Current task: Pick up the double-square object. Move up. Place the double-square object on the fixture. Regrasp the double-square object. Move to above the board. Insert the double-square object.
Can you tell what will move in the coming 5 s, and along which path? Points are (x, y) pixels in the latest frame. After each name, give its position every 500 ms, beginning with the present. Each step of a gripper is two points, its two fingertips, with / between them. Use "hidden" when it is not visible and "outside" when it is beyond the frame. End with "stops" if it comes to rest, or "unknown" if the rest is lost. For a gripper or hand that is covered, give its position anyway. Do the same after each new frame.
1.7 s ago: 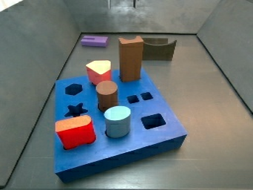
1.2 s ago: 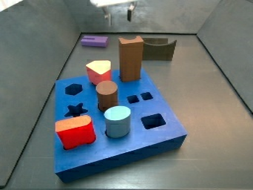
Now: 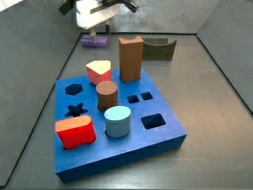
purple double-square block: (94, 41) (94, 41) (94, 41) (94, 41) (94, 42) (94, 38) (93, 31) (92, 20) (91, 6) (93, 1) (102, 8)
gripper: (108, 35)/(96, 43) (102, 40)/(91, 48) (100, 42)/(95, 46) (100, 42)/(94, 46) (99, 43)/(94, 46) (99, 40)/(94, 43) (99, 31)/(93, 34) (98, 21)/(92, 24) (97, 8)/(90, 11) outside (106, 10)/(97, 13)

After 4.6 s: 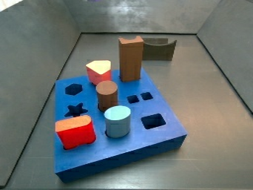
purple double-square block: (93, 0) (104, 10) (115, 20) (128, 23) (144, 9) (153, 6) (160, 4) (159, 11) (158, 30) (157, 39) (157, 43)
gripper: outside/(89, 1) (108, 12)/(99, 15) (121, 23)/(110, 25) (135, 27)/(123, 29) (153, 8)/(141, 10) (163, 5)/(150, 6) (168, 5)/(155, 6) (165, 16)/(154, 16) (164, 37)/(153, 36) (167, 46)/(148, 46) (173, 35)/(148, 34)

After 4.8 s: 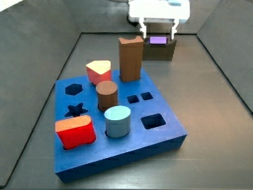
gripper: (171, 42)/(147, 41) (175, 24)/(149, 24) (179, 12)/(151, 10) (182, 2)/outside (181, 2)/outside (179, 1)/outside outside outside outside (173, 5)/(146, 4) (169, 23)/(145, 23)

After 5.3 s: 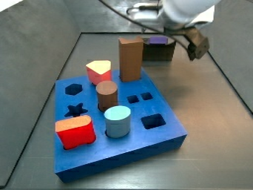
purple double-square block: (157, 43) (157, 43) (157, 34) (159, 13) (161, 0) hidden (151, 0) (137, 0) (117, 0) (121, 0) (138, 2)
gripper: (168, 32)/(144, 32) (167, 43)/(144, 42) (162, 34)/(151, 34) (164, 11)/(154, 12) outside outside outside outside outside outside outside

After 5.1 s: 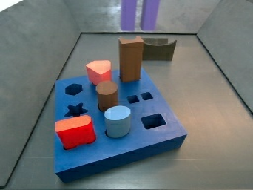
purple double-square block: (142, 2) (154, 23) (161, 53) (150, 64) (144, 72) (143, 76) (143, 77) (144, 78) (143, 78) (142, 78) (139, 81)
gripper: outside (164, 10)/(144, 10) (170, 46)/(151, 49) (160, 58)/(142, 60) (151, 67)/(133, 69) (151, 70)/(135, 73) (151, 71)/(134, 73) (151, 72)/(135, 75) (149, 72)/(132, 75) (150, 72)/(134, 76) (147, 77)/(130, 80)

